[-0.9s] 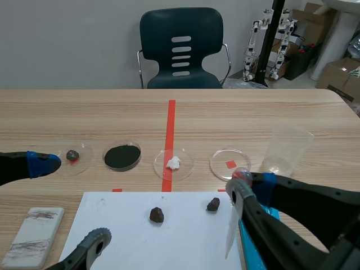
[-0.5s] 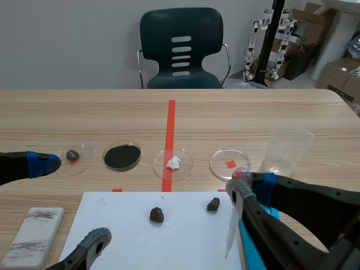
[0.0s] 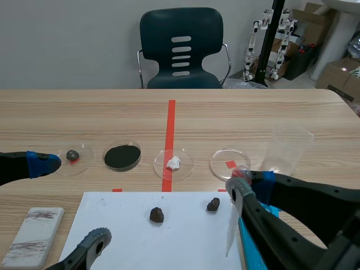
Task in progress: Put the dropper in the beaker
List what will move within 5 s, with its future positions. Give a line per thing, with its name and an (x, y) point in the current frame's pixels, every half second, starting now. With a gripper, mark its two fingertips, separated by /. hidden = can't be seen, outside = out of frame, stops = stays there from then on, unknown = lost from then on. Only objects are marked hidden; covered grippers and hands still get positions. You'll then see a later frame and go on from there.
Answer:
clear plastic dropper with red tape: (235, 208) (251, 172) (267, 137) (300, 90) (301, 96) (289, 127) (283, 137) (283, 134) (295, 141) (299, 143) (299, 143)
right gripper: (233, 182)/(246, 176) (252, 146)/(264, 141) (271, 111)/(282, 107) (306, 66)/(318, 63) (307, 73)/(317, 70) (293, 104)/(301, 103) (282, 117)/(300, 113) (265, 120)/(313, 110) stops

